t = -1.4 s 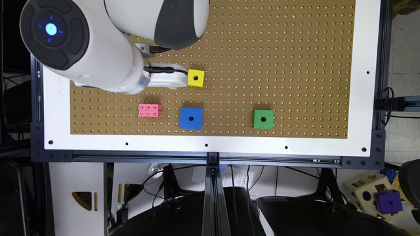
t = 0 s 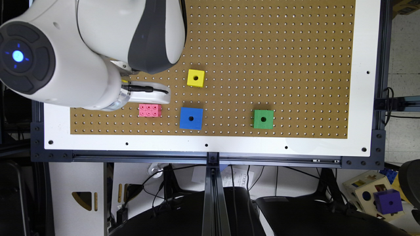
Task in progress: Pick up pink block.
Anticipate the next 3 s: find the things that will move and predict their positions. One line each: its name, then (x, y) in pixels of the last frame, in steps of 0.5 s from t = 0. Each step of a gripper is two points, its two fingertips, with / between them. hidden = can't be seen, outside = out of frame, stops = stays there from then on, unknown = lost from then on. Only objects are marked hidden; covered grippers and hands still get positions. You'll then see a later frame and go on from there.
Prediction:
robot gripper: (104, 94)/(145, 96) (117, 98)/(153, 99) (126, 103)/(158, 105) (130, 109)/(159, 110) (136, 110)/(159, 111) (132, 110)/(155, 111) (119, 108)/(146, 110)

